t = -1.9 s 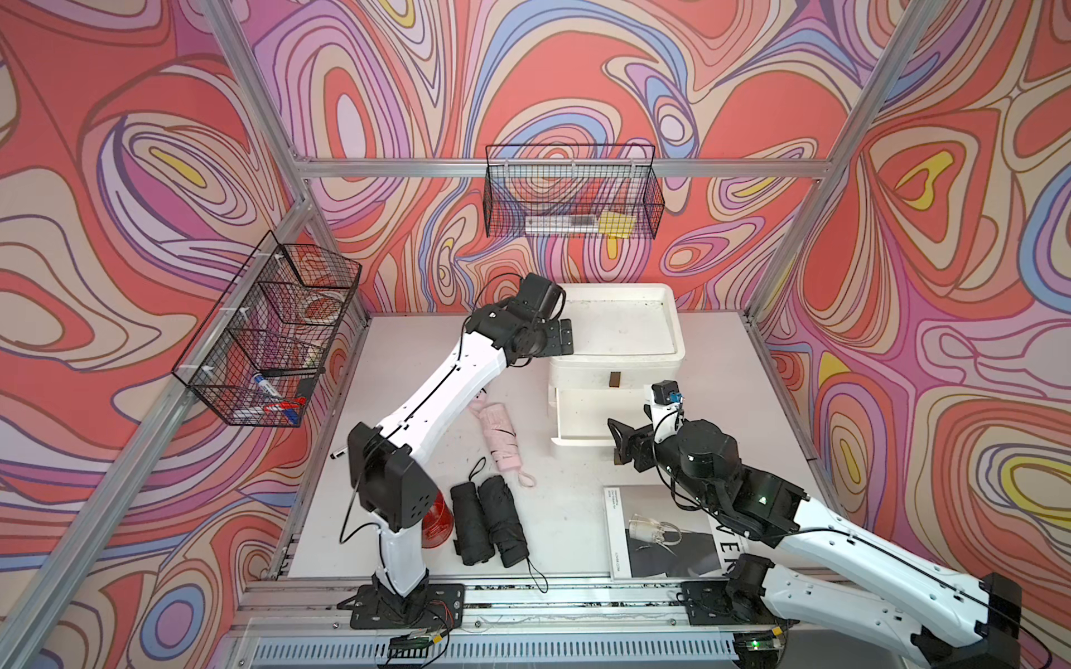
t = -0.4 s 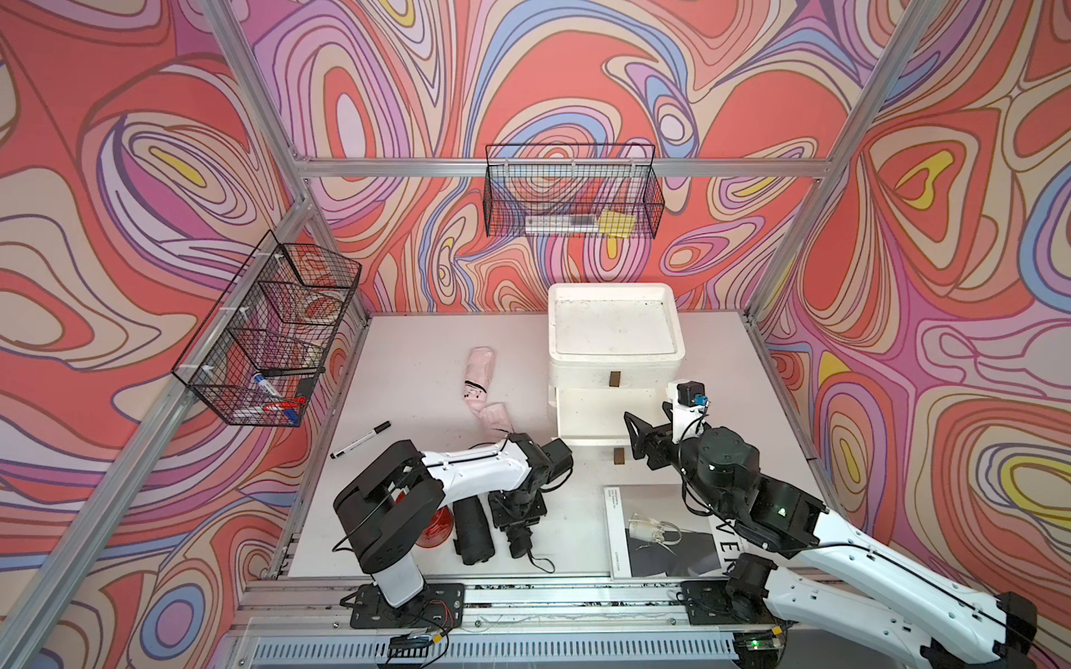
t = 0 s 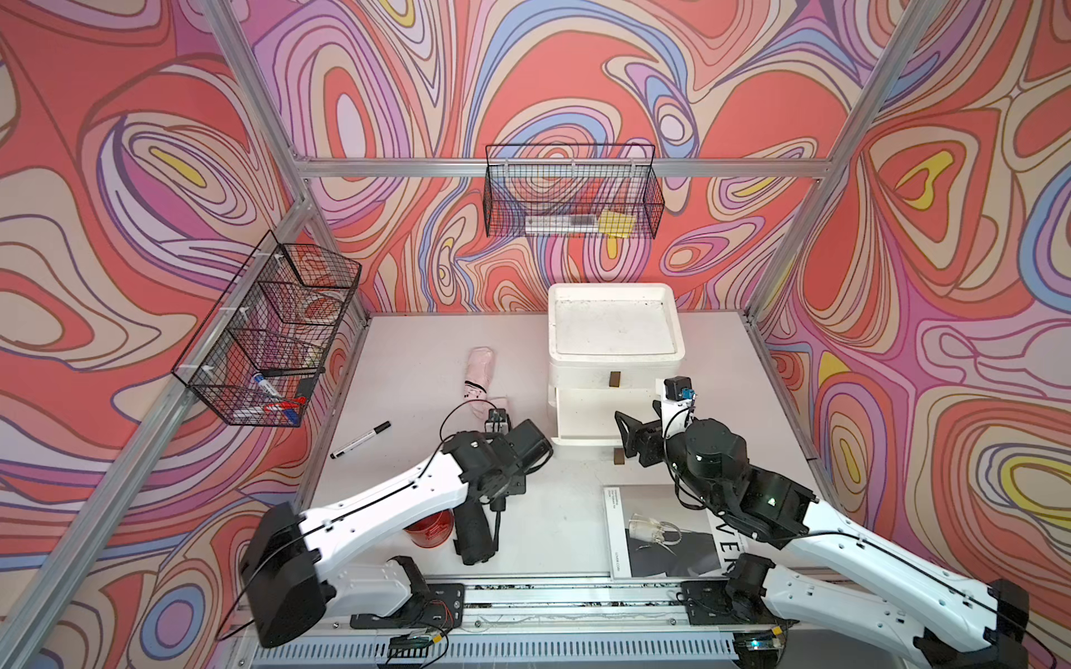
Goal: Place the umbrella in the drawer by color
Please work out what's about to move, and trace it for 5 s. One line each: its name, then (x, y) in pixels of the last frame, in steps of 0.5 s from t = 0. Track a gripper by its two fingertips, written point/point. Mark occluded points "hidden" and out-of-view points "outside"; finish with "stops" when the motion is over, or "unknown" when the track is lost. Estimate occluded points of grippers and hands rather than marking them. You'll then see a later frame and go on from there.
black folded umbrella: (499, 467) (564, 428) (577, 445) (581, 458) (587, 467) (590, 470) (604, 426) (596, 409) (588, 417) (601, 423) (609, 428)
robot's left gripper: (492, 475)/(508, 474) (566, 426)/(578, 437) (585, 440)/(593, 455) (584, 457)/(590, 474) (589, 473)/(592, 491) (593, 475)/(596, 494) (559, 429)/(582, 463) (499, 407)/(538, 426) (488, 404)/(534, 422) (484, 418)/(530, 433) (469, 459)/(514, 459)
robot's right gripper: (616, 414)/(652, 404) (584, 390)/(617, 374) (571, 413)/(595, 390) (570, 436)/(587, 407) (585, 489)/(592, 453) (582, 482)/(583, 452) (598, 426)/(604, 417) (580, 404)/(589, 401) (576, 407)/(611, 402) (613, 392)/(655, 384) (616, 400)/(658, 390)

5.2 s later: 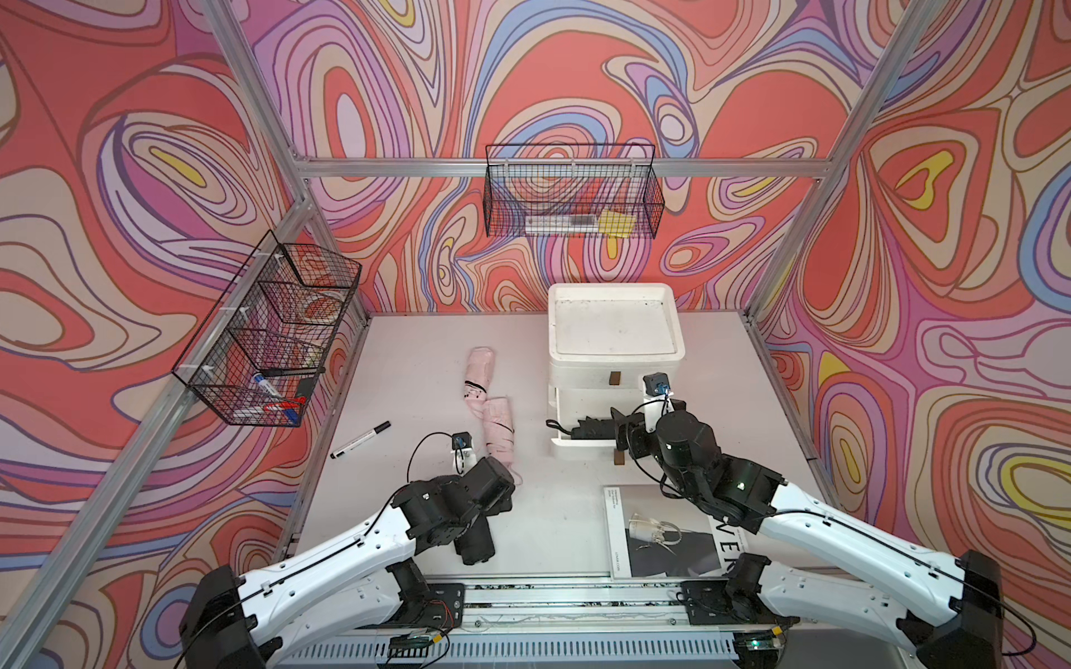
black folded umbrella: (472, 523) (472, 523) (495, 508) (487, 466) (484, 429) (500, 416) (505, 408) (500, 409) (513, 403) (537, 388) (561, 385)
robot's left gripper: (456, 490)/(502, 483) (452, 526)/(490, 513) (487, 520)/(507, 514) (484, 483)/(502, 480) (480, 429)/(499, 430) (500, 414)/(519, 416) (500, 406)/(519, 408) (495, 406)/(514, 409) (505, 400)/(524, 404) (538, 385)/(555, 390) (563, 383)/(577, 391)
robot's right gripper: (612, 410)/(652, 398) (607, 414)/(646, 401) (601, 416)/(640, 402) (571, 413)/(608, 396) (588, 415)/(624, 397) (601, 408)/(640, 391) (572, 426)/(604, 407) (577, 422)/(609, 404) (573, 406)/(608, 390) (558, 448)/(574, 423) (553, 439)/(564, 413)

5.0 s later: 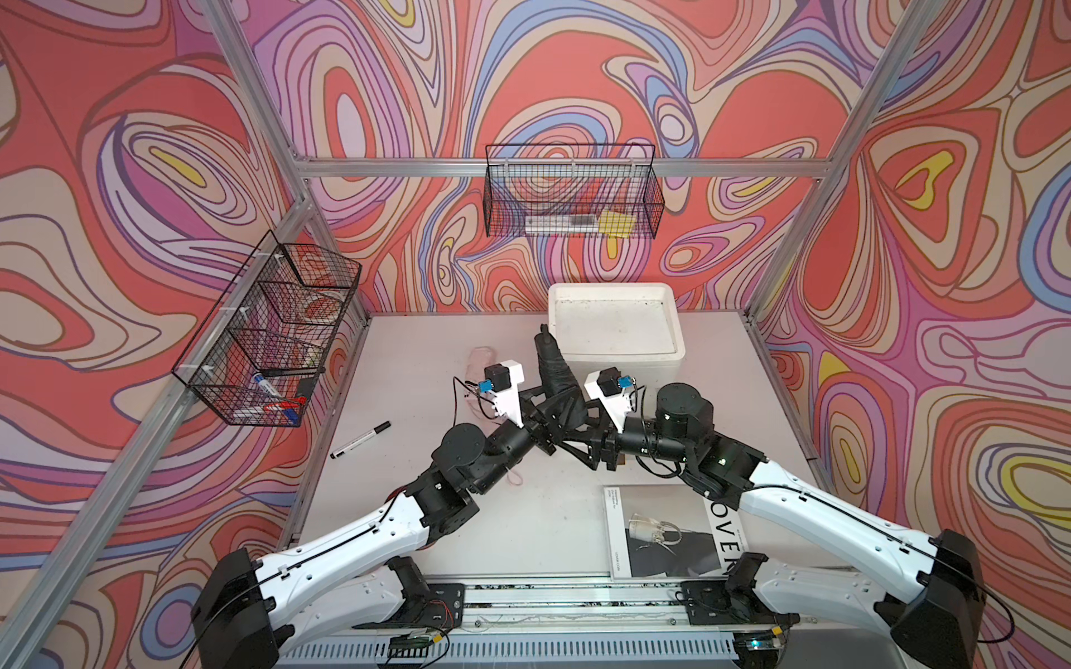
black folded umbrella: (561, 385) (572, 387) (575, 389) (610, 374) (613, 391) (599, 403) stops
robot's left gripper: (563, 383)/(577, 391) (576, 386)/(589, 394) (578, 388)/(591, 395) (482, 396)/(523, 401) (459, 452)/(504, 455) (459, 454)/(504, 458) (457, 454)/(502, 457) (469, 446)/(514, 453) (524, 342)/(572, 346) (546, 312)/(567, 315) (547, 314)/(556, 314)
robot's right gripper: (553, 439)/(564, 413) (570, 426)/(586, 402) (581, 419)/(585, 414) (624, 390)/(634, 380) (666, 429)/(669, 415) (641, 422)/(641, 395) (615, 390)/(628, 350) (635, 393)/(680, 369) (631, 441)/(667, 430) (617, 456)/(645, 449) (603, 462)/(629, 460)

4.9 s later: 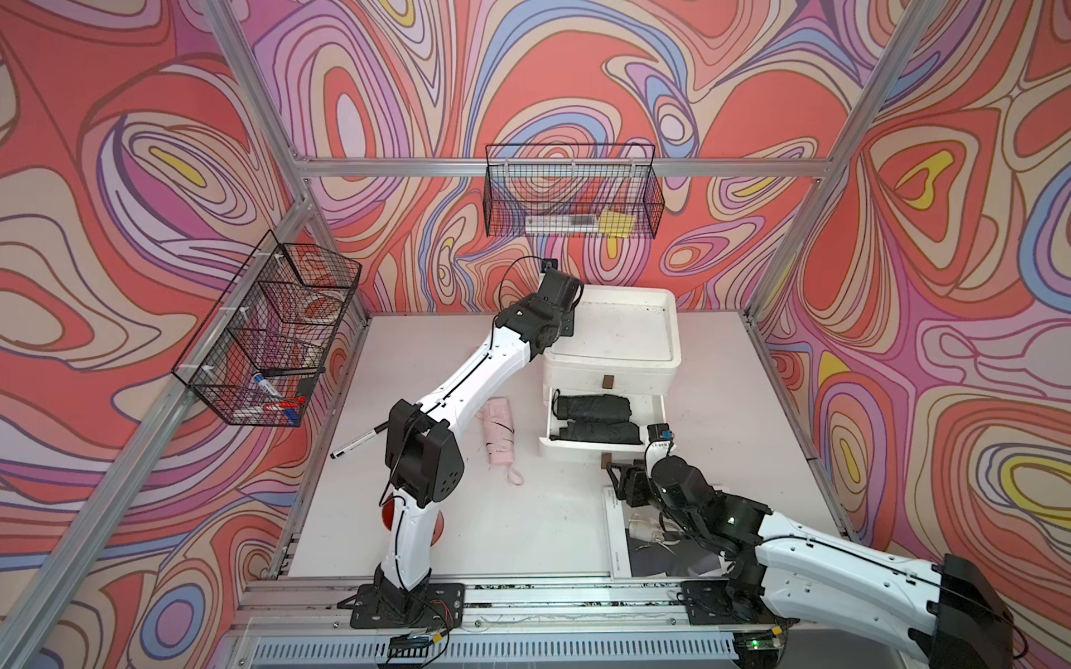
black folded umbrella: (599, 432) (608, 419) (602, 410) hidden hidden (602, 406) (602, 410) hidden hidden hidden (599, 411)
white drawer with brown handle: (604, 420) (614, 411) (607, 400) stops
robot's left gripper: (549, 313)/(557, 314) (541, 316)/(549, 315) (534, 317)/(542, 316) (537, 332)/(546, 331) stops
robot's right gripper: (608, 465)/(634, 462) (590, 448)/(620, 443) (581, 443)/(610, 438) (561, 392)/(588, 390) (543, 406)/(562, 402) (544, 412)/(564, 409) (569, 414)/(592, 408) (548, 420)/(567, 413) (553, 417)/(572, 411) (568, 419)/(588, 413) (599, 446)/(617, 445)

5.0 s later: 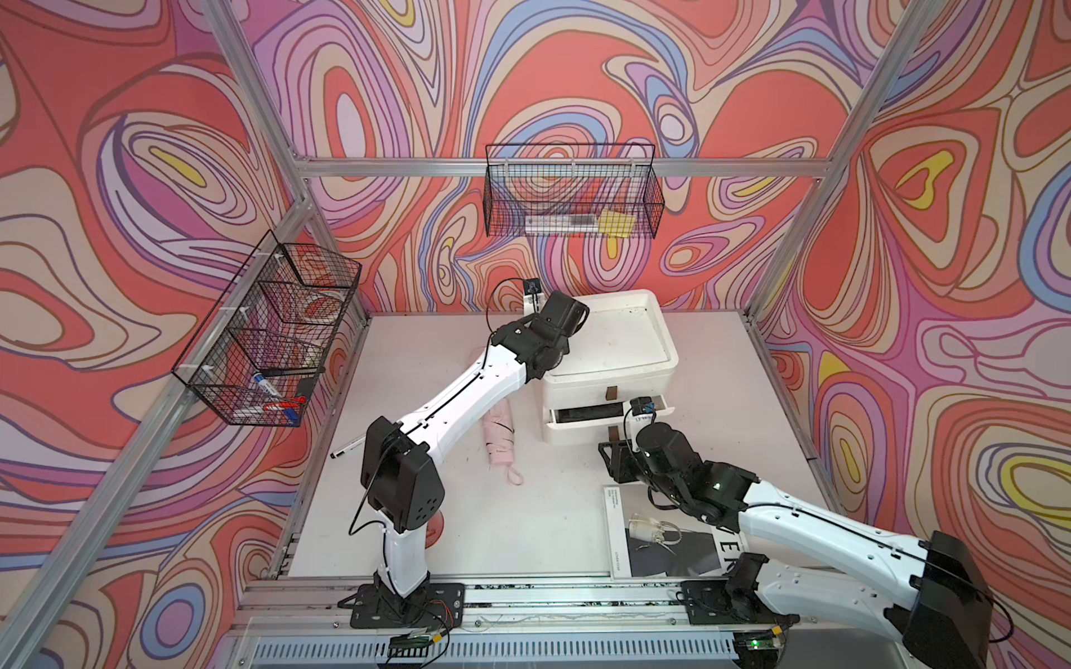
white drawer cabinet: (607, 356) (604, 358) (596, 355) (599, 356) (601, 353) (599, 352) (596, 349) (592, 346) stops
white drawer with brown handle: (607, 401) (604, 388) (598, 378) (599, 379) (601, 376) (599, 374) (596, 370) (593, 367) stops
robot's right gripper: (599, 446)/(617, 444) (581, 425)/(599, 424) (565, 414)/(586, 411) (595, 443)/(612, 443) (589, 428)/(602, 431) (591, 423)/(601, 425) (599, 412)/(611, 415) (592, 406)/(603, 409) (584, 408)/(594, 410) stops

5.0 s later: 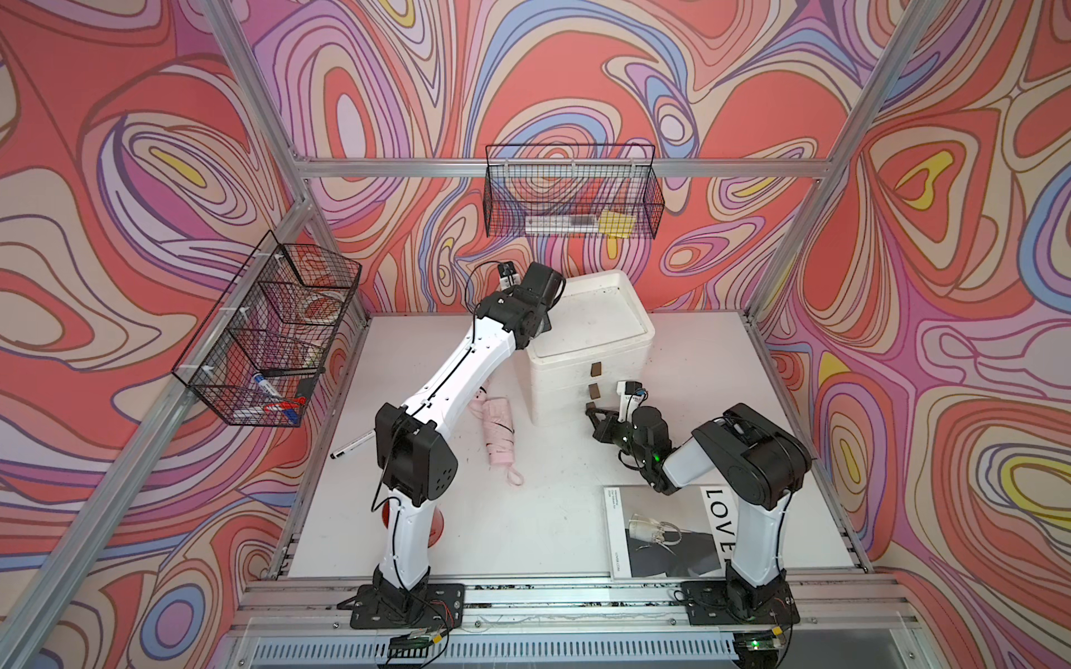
pink folded umbrella: (499, 432) (499, 432) (499, 432) (499, 432) (499, 432) (499, 432) (499, 432) (499, 432) (499, 432) (498, 403) (521, 381)
white drawer with brown handle: (587, 391) (591, 409) (594, 426) stops
robot's left gripper: (517, 323)/(525, 320) (516, 321)/(524, 319) (519, 316)/(527, 314) (530, 312)/(539, 310) (534, 309)/(542, 308) (541, 317)/(560, 312) (493, 353)/(527, 346) (482, 443)/(520, 435) (491, 436)/(508, 433) (487, 427)/(504, 423) (521, 384)/(539, 391)
robot's right gripper: (589, 411)/(589, 411) (597, 427)/(597, 427) (605, 459)/(605, 459) (602, 463)/(606, 463) (598, 449)/(614, 442) (608, 412)/(634, 400) (626, 417)/(658, 400) (623, 419)/(655, 402) (621, 418)/(654, 401) (618, 416)/(652, 401) (618, 397)/(653, 386)

